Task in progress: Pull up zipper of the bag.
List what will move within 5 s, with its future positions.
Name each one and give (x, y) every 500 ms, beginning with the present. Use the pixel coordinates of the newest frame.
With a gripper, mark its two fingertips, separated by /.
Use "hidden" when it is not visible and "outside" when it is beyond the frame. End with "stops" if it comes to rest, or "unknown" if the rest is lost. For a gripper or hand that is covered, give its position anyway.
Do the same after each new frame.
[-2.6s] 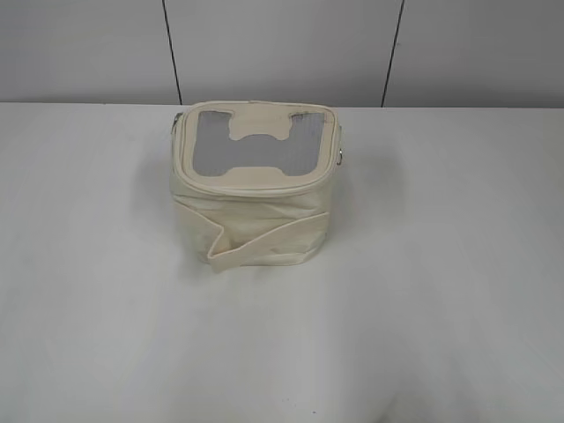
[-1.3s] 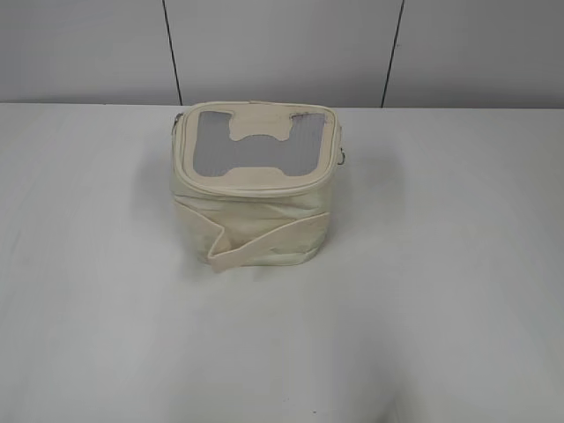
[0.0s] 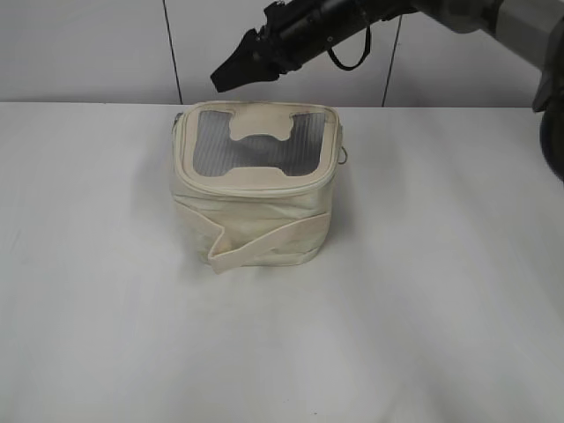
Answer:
metal ring zipper pull: (175, 124) (169, 130) (167, 130) (167, 130) (167, 130) (168, 130) (170, 128) (162, 124) (169, 168) (202, 211) (270, 217)
robot's left gripper: outside outside (47, 90)/(66, 92) (72, 108)/(87, 121) (131, 139)/(146, 162) (152, 127)/(165, 150) (175, 135)/(178, 141) (158, 142)/(158, 142) (156, 191)/(157, 191) (200, 251)/(200, 252) (267, 237)/(271, 243)
robot's right gripper: (215, 83)/(225, 79) (219, 114)/(221, 113) (219, 116)/(221, 115) (220, 117)/(221, 117) (220, 117)/(221, 117) (220, 117)/(221, 117) (220, 117)/(222, 117) (220, 116)/(222, 116) (220, 115)/(222, 116) (220, 116)/(222, 116) (222, 111)/(227, 112)

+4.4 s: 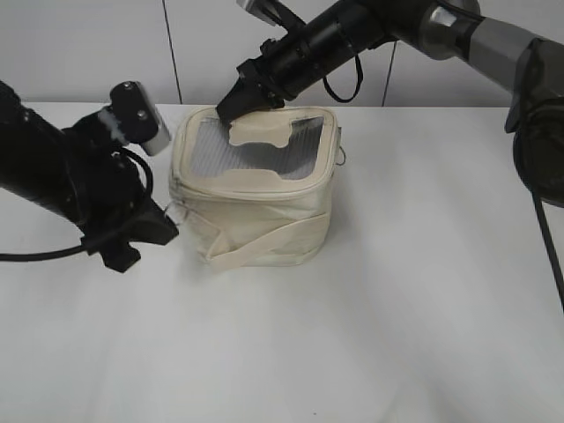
cream fabric bag with mesh lid: (253, 185) (253, 185) (253, 183) (253, 183) (253, 183) (253, 183) (253, 183) (253, 183) (257, 182) (265, 180) (266, 177)
metal ring zipper pull: (177, 210) (267, 216) (269, 220) (267, 221) (269, 220) (270, 218) (271, 218) (271, 218) (278, 215) (287, 209) (267, 203)
metal ring zipper pull: (340, 150) (340, 151) (339, 150) (339, 150) (338, 151) (337, 151) (337, 153) (336, 158) (345, 174) (336, 192) (270, 198)
robot's left gripper: (173, 237)/(173, 237) (274, 241)/(275, 242) (188, 209)/(203, 226) (230, 63)/(242, 69) (294, 91)/(304, 102) (292, 114)/(294, 116) (293, 115)/(294, 116) (293, 115)/(294, 116) (294, 113)/(295, 114) (297, 107)/(299, 107) (303, 108)/(305, 108)
robot's right gripper: (221, 116)/(222, 116) (221, 115)/(222, 115) (278, 65)/(291, 69) (386, 98)/(394, 103) (390, 127)/(408, 131) (355, 152)/(376, 148) (338, 169)/(360, 160) (324, 164)/(336, 158) (345, 176)/(345, 176) (344, 214)/(345, 213) (241, 216)/(241, 215)

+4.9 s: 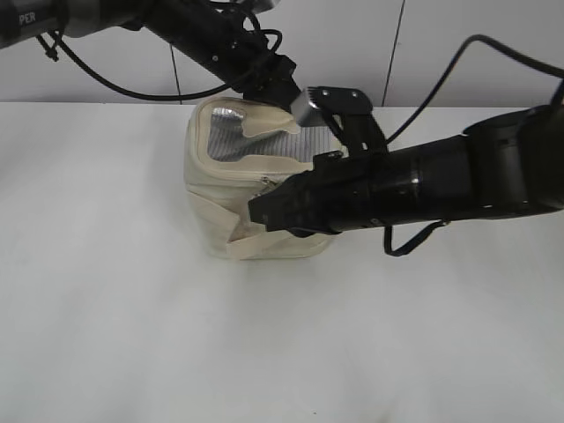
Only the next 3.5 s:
metal ring zipper pull: (269, 203) (259, 207) stops
metal ring zipper pull: (270, 196) (274, 210) stops
robot's left gripper: (303, 108)/(305, 108) (298, 98)/(314, 98) (258, 47)/(274, 47) (30, 48)/(55, 52) outside stops
robot's right gripper: (253, 216)/(254, 215) (249, 235)/(279, 225) (399, 224)/(437, 218) outside outside stops

